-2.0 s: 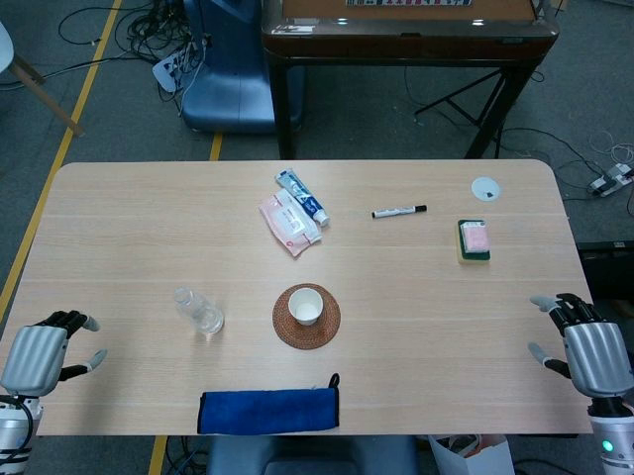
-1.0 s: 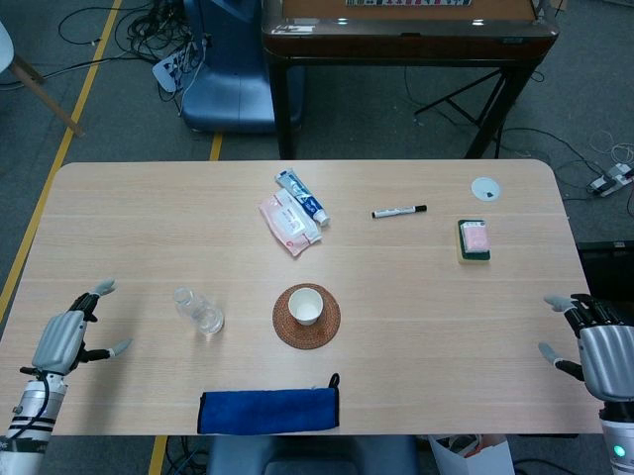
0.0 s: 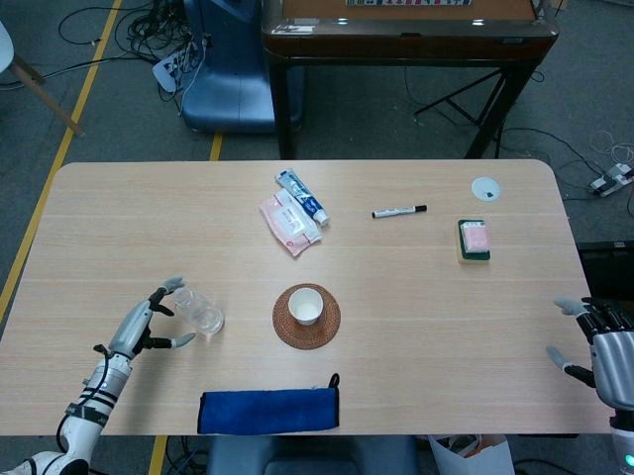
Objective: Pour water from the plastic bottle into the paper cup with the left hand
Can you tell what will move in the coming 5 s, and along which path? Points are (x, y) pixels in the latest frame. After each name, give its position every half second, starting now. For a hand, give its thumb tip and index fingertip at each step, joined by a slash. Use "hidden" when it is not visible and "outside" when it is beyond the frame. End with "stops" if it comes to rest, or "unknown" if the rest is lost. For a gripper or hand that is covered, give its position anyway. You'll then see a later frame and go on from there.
clear plastic bottle: (200, 312) (201, 312) (205, 312) (209, 314) (214, 314) (218, 313) (222, 310) (231, 301) (242, 294) stops
left robot hand: (194, 334)/(182, 278) (207, 331)/(199, 280) (217, 330)/(212, 284) (224, 329)/(220, 287) (230, 326)/(227, 296) (236, 326)/(233, 301) (241, 324)/(237, 300) (248, 315)/(242, 290) (252, 309)/(248, 282) (249, 310)/(249, 283) (241, 312)/(245, 286)
right robot hand: (547, 347)/(554, 301) (549, 348)/(557, 301) (550, 347)/(558, 300) (551, 347)/(559, 300) (553, 347)/(561, 300) (554, 347)/(563, 300) (555, 347)/(564, 300) (554, 347)/(564, 300) (556, 346)/(565, 299) (558, 346)/(567, 299) (559, 345)/(570, 298)

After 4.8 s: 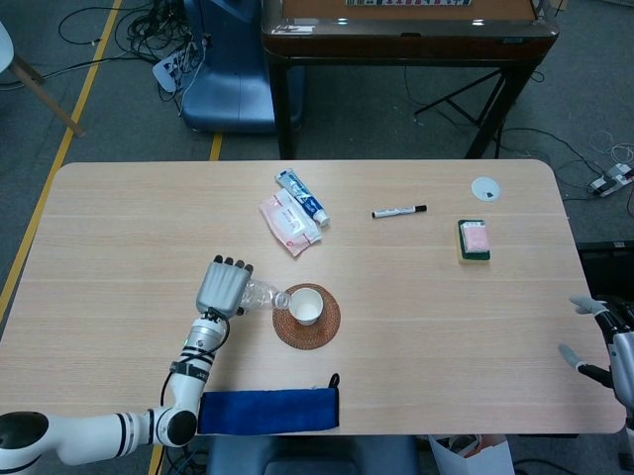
left robot hand: (244, 312)/(248, 285) (236, 312)/(241, 287) (233, 310)/(239, 287) (231, 309)/(238, 286) (230, 308)/(237, 285) (230, 306)/(237, 285) (232, 306)/(239, 284) (234, 304)/(242, 283) stops

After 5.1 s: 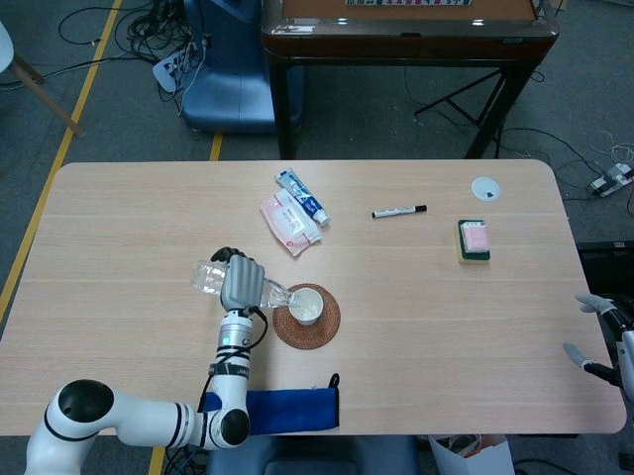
clear plastic bottle: (242, 286) (243, 287) (246, 290) (249, 292) (249, 295) (241, 289) (218, 277) (200, 268) (180, 271) (176, 275) (179, 279)
left robot hand: (233, 300)/(242, 278) (234, 301)/(243, 279) (236, 304)/(244, 282) (240, 306)/(247, 284) (244, 310)/(248, 286) (239, 305)/(237, 279) (227, 294)/(214, 268) (219, 279)/(201, 255) (203, 272)/(182, 252) (197, 274)/(178, 256) (200, 278)/(181, 260)

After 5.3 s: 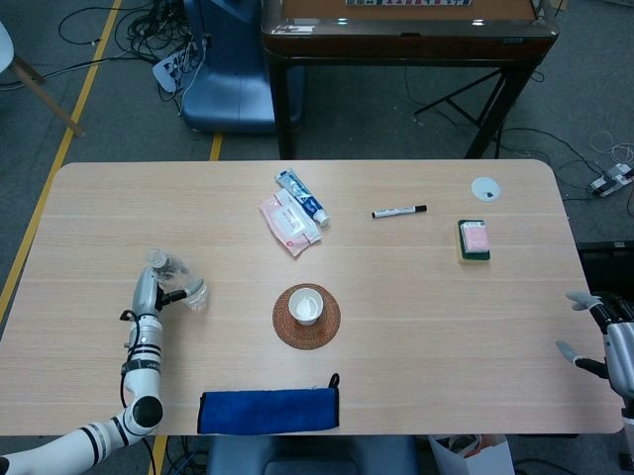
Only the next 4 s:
left robot hand: (202, 281)/(182, 262) (204, 285)/(185, 267) (206, 287)/(188, 267) (205, 288)/(187, 261) (205, 292)/(181, 253) (202, 302)/(177, 255) (184, 313)/(163, 260) (150, 321)/(132, 291) (133, 343)/(117, 332)

